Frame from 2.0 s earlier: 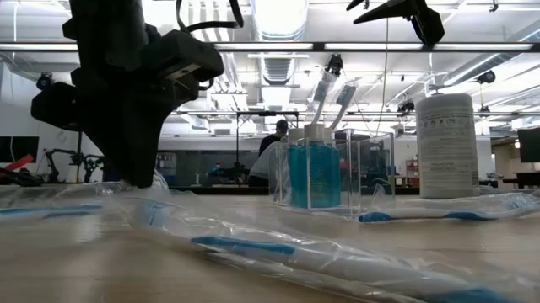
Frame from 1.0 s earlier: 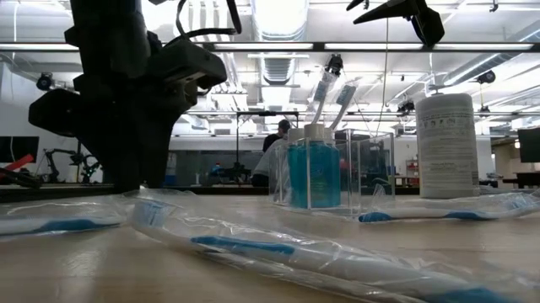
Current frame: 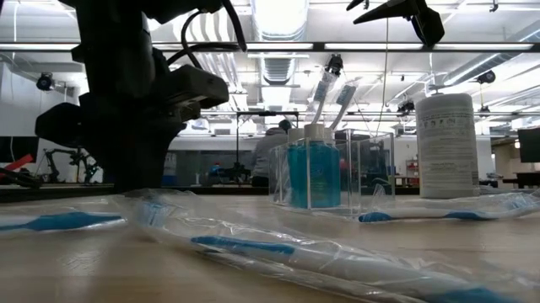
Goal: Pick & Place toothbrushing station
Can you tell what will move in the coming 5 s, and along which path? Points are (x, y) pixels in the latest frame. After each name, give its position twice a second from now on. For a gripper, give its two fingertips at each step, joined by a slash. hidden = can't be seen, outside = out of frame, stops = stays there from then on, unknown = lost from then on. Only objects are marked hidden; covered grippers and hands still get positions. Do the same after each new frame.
wrapped blue and white toothbrush: (54, 221) (52, 221) (89, 176) (222, 81) (262, 56) (291, 61) (294, 74) (284, 118) (277, 139) (280, 139) (295, 141)
robot's left gripper: (142, 196)/(150, 194) (146, 190)/(147, 189) (189, 130)/(190, 129) (246, 33)/(246, 33) (273, 5)/(274, 5) (298, 11)/(298, 10) (296, 26)/(296, 25) (282, 63)/(282, 63) (268, 91)/(268, 91) (268, 90)/(269, 88) (261, 99)/(270, 89)

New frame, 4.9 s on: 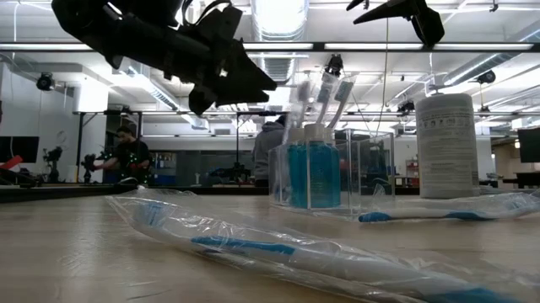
wrapped blue and white toothbrush: (293, 141) (304, 140) stops
robot's left gripper: (264, 95)/(272, 85) (231, 91)/(239, 80) (185, 86)/(194, 77) (158, 65)/(155, 47) (132, 25)/outside (53, 44)/outside outside outside outside outside outside

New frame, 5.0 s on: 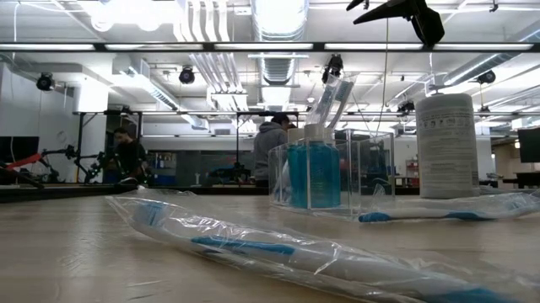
wrapped blue and white toothbrush: hidden hidden hidden hidden hidden (82, 3) (147, 8) (189, 12) (216, 15) (248, 25) (276, 40)

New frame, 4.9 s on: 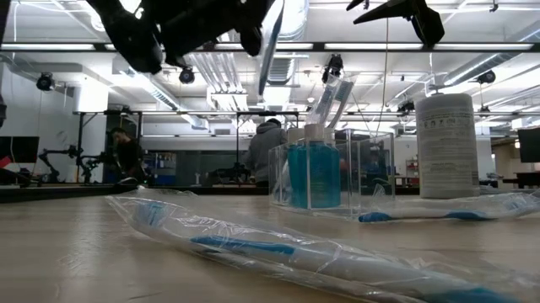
wrapped blue and white toothbrush: (273, 35) (284, 61) (294, 79) (299, 80) (303, 89) (304, 109) (303, 117) (305, 111) (302, 121) (301, 127) (301, 128)
robot's left gripper: outside (303, 12)/(302, 8) (315, 23)/(315, 19) (322, 44)/(321, 40) (329, 40)/(329, 36) (332, 58)/(332, 54) (332, 69)/(332, 62) (330, 57)/(329, 44) (323, 74)/(323, 62) (320, 90)/(321, 78) (299, 72)/(301, 46)

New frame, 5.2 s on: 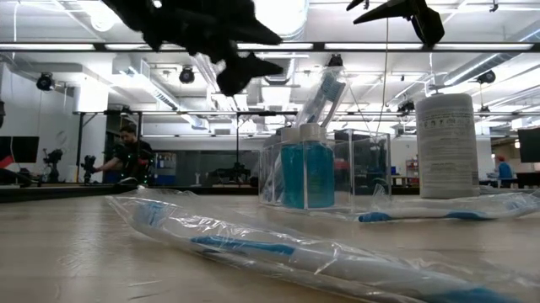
wrapped blue and white toothbrush: (321, 259) (321, 259) (321, 259) (321, 259) (321, 259) (320, 260) (317, 261) (311, 243) (261, 179) (192, 160) (171, 140)
robot's left gripper: (279, 70)/(279, 43) (246, 63)/(242, 45) (199, 99)/(174, 79) (163, 113)/(126, 84) (181, 137)/(136, 116) (165, 214)/(111, 202) (156, 218)/(127, 212) (158, 211)/(147, 209) (159, 149)/(154, 147) (129, 109)/(125, 107) (133, 81)/(130, 80)

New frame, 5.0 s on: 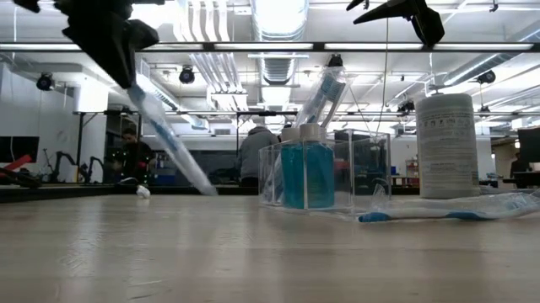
wrapped blue and white toothbrush: (171, 140) (206, 86) (205, 110) (228, 90) (248, 97) (258, 107) (257, 129) (259, 139) (259, 139) (258, 137) (258, 135)
robot's left gripper: (133, 81)/(130, 80) (166, 48)/(164, 47) (179, 60)/(176, 60) (205, 41)/(202, 41) (224, 43)/(222, 44) (232, 50)/(230, 51) (233, 68)/(231, 69) (230, 85)/(227, 85) (226, 85)/(223, 86) (225, 86)/(218, 86) (217, 82)/(210, 82)

